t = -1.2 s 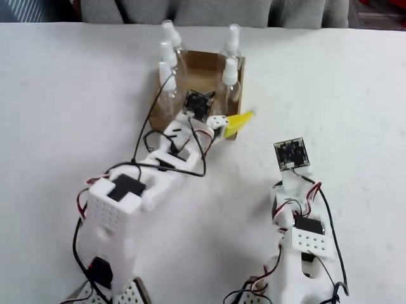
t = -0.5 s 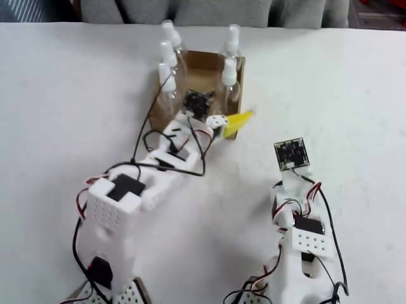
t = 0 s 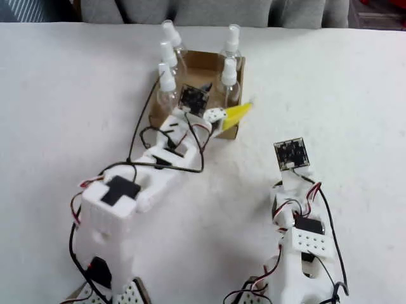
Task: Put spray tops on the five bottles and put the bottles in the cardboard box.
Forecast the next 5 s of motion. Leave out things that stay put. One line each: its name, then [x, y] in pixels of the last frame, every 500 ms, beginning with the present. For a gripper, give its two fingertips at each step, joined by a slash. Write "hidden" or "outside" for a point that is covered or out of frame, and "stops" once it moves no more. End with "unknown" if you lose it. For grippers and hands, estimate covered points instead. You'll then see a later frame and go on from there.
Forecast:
left gripper: [211, 83]/[251, 103] [206, 80]/[249, 104] [200, 99]/[244, 126] [185, 130]/[231, 160] [137, 152]/[187, 170] [115, 175]/[161, 183] [115, 184]/[121, 184] [118, 188]/[122, 188] [121, 192]/[124, 193] stops
right gripper: [283, 181]/[287, 179] [283, 180]/[288, 179] [284, 179]/[288, 179] [284, 179]/[288, 179] [284, 179]/[288, 179] [273, 185]/[278, 184] [263, 192]/[267, 190] stops

